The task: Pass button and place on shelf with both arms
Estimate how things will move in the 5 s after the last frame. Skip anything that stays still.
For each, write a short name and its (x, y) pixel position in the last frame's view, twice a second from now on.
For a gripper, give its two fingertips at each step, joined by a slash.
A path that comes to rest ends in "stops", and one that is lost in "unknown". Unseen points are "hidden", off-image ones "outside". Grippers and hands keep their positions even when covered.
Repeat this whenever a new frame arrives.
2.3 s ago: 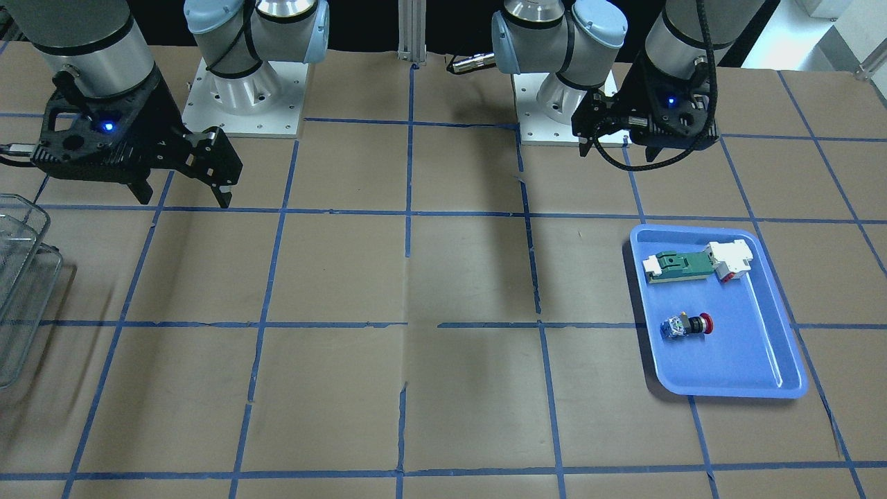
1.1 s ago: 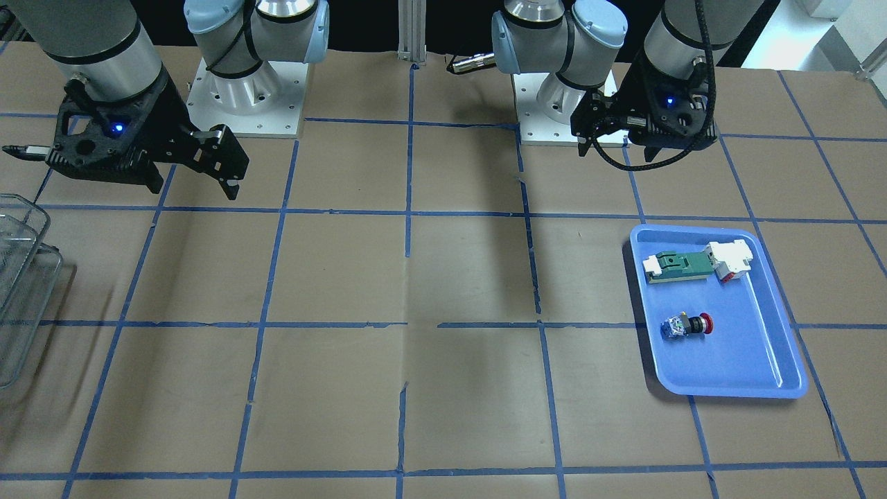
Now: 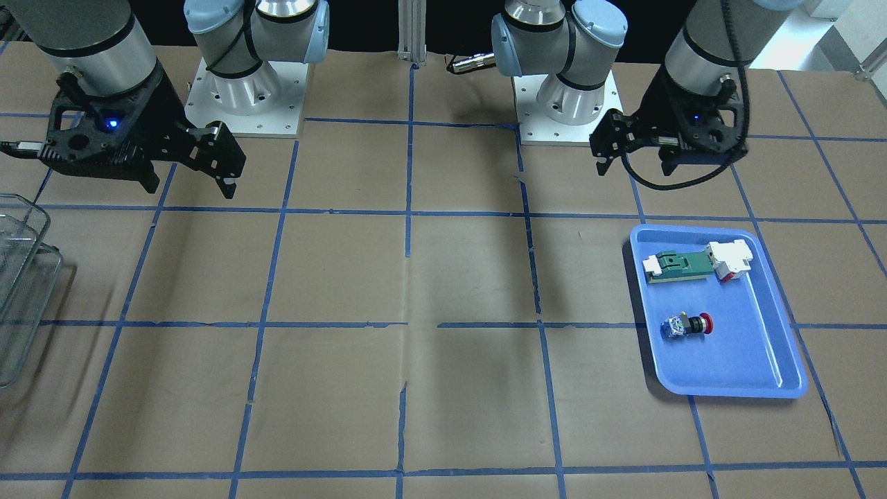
robot's left gripper: (660, 171)/(601, 171) (737, 193)/(686, 206) (790, 235)/(759, 264) (784, 268)/(780, 304) (758, 282)/(766, 323) (738, 296)/(749, 339) (713, 304)/(733, 349) (695, 304)/(716, 349) stops

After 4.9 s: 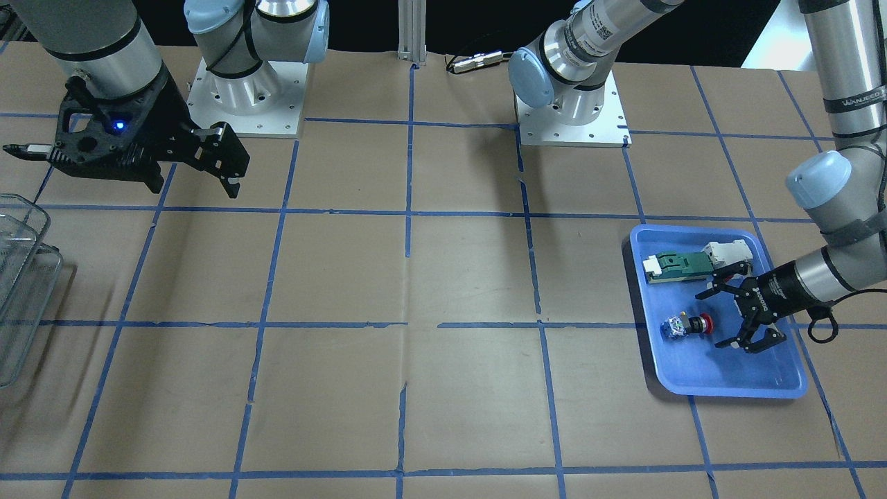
red-capped push button: (687, 324) (687, 322) (687, 320) (685, 318) (660, 311) (561, 284) (481, 261) (419, 243) (357, 224) (330, 212) (313, 201)
robot's left gripper: (696, 300)/(714, 344) (694, 300)/(711, 342) (693, 312)/(701, 332) (694, 308)/(702, 328) (678, 305)/(684, 326) (593, 283)/(596, 306) (480, 243)/(479, 267) (411, 219)/(408, 243) (375, 213)/(373, 237) (351, 203)/(349, 227) (338, 192)/(336, 216)
robot's right gripper: (232, 192)/(162, 187) (232, 192)/(162, 187) (229, 194)/(158, 189) (228, 196)/(157, 191) (229, 196)/(158, 191) (230, 194)/(159, 192) (245, 179)/(172, 195) (269, 155)/(210, 201) (276, 142)/(248, 199) (273, 149)/(267, 204) (279, 155)/(274, 211)

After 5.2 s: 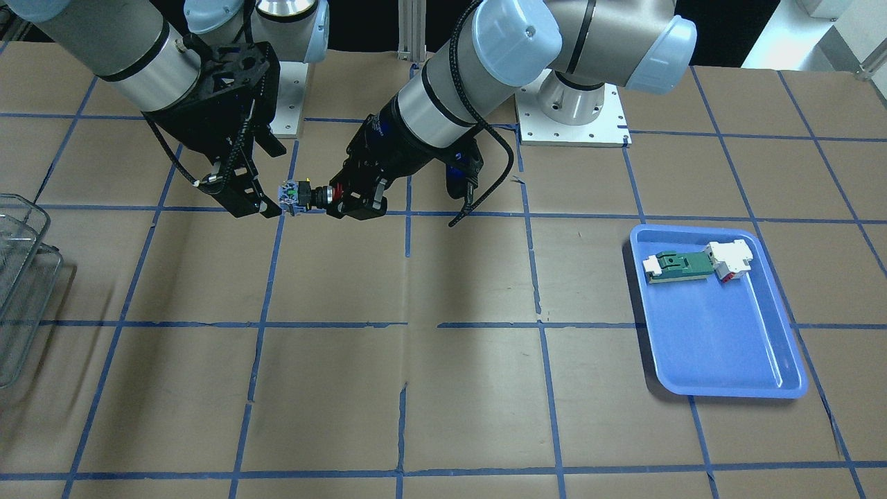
red-capped push button: (306, 197) (302, 192) (301, 188) (301, 186) (301, 185) (301, 186) (295, 191) (233, 201) (104, 213) hidden hidden
robot's left gripper: (336, 189)/(333, 213) (331, 185)/(329, 209) (328, 182)/(326, 206) (328, 178)/(326, 202) (328, 177)/(326, 201) (325, 162)/(323, 200) (339, 161)/(337, 206) (457, 218)/(449, 260) (592, 223)/(554, 256) (655, 191)/(602, 214) (654, 158)/(596, 173)
robot's right gripper: (281, 156)/(276, 211) (288, 160)/(283, 216) (297, 161)/(292, 215) (299, 180)/(297, 206) (298, 183)/(296, 208) (298, 184)/(296, 208) (295, 186)/(293, 210) (246, 200)/(240, 225) (100, 213)/(87, 237) outside outside

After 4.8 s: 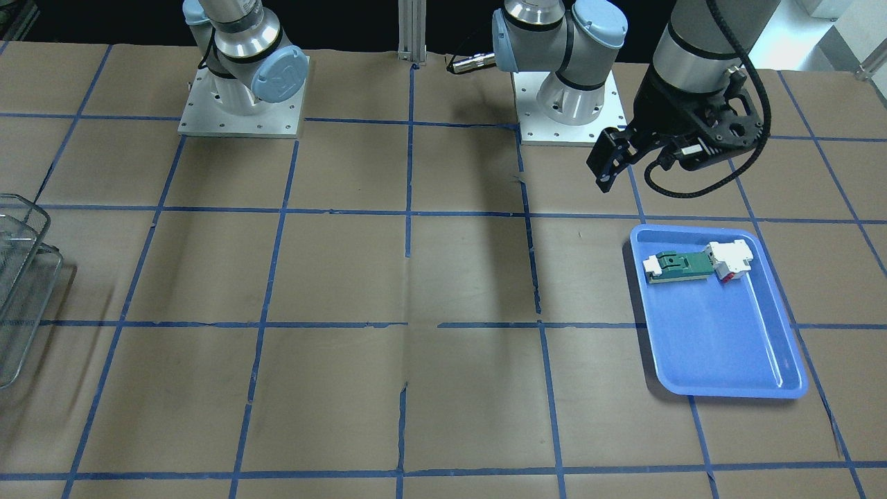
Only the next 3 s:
robot's left gripper: (658, 167)/(602, 187) (659, 160)/(599, 170) (664, 150)/(602, 149) (661, 146)/(600, 143) (647, 145)/(586, 140) stops
robot's right gripper: outside outside outside (139, 156)/(90, 210) (254, 149)/(197, 196) (234, 188)/(158, 212) (237, 196)/(159, 202)

